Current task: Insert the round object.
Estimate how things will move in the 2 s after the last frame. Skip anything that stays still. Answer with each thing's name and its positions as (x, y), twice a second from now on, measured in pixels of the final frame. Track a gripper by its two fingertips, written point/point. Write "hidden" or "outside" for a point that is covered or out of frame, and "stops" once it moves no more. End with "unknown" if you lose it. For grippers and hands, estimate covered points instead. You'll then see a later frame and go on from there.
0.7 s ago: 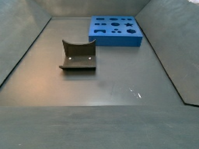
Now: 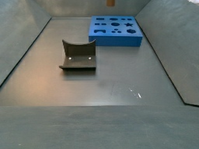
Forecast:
brown cylinder peg: (111, 2) (113, 9) (115, 13) (116, 14) (116, 14)
robot gripper: outside (109, 2)/(118, 2) (110, 8)/(120, 7) (110, 9)/(121, 9) (111, 10)/(122, 10)

